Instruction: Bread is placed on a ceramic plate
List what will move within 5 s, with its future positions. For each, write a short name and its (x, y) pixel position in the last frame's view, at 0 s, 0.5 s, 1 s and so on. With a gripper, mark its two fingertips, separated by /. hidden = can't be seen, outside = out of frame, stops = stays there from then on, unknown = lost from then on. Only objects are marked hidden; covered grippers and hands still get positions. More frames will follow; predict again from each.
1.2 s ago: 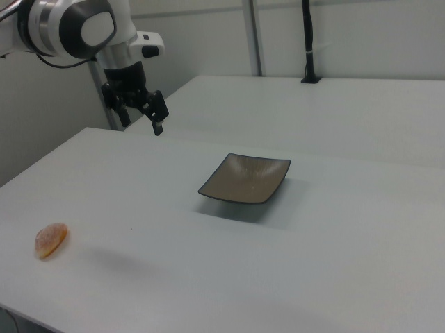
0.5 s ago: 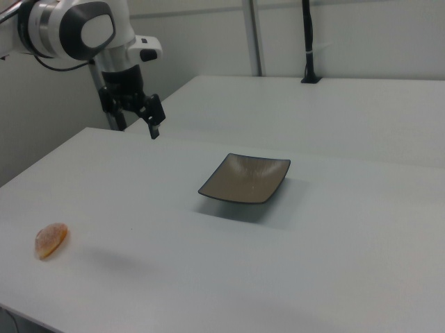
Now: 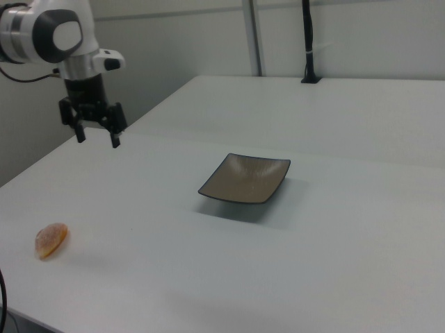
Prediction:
oval bread roll: (51, 240) (51, 240) (51, 240) (51, 240) (51, 240) (51, 240) (51, 237) (52, 217) (54, 197) (70, 180) (103, 165)
gripper: (117, 147)/(85, 142) (65, 154)/(31, 154) (46, 183)/(13, 182) (54, 208)/(24, 206) (58, 224)/(29, 221) (60, 235)/(33, 232) (61, 242)/(38, 240) (55, 238)/(45, 237) (61, 211)/(54, 210) (68, 177)/(61, 175) (104, 156)/(96, 155)

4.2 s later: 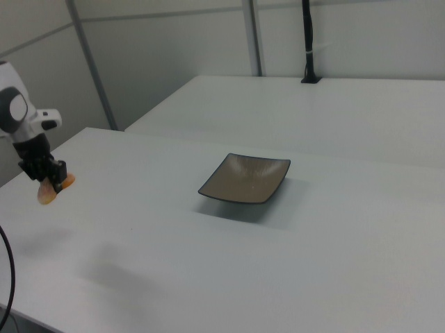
oval bread roll: (54, 187) (87, 172) (119, 157) (158, 153) (203, 157) (225, 164) (236, 173) (243, 179) stops
gripper: (60, 193)/(53, 192) (85, 162)/(77, 161) (121, 157)/(113, 156) (171, 149)/(162, 148) (215, 155)/(206, 155) (239, 166)/(229, 167) (250, 176)/(238, 176) (258, 176)/(230, 178) (257, 153)/(228, 156) (235, 124)/(203, 124) (188, 119)/(157, 113)

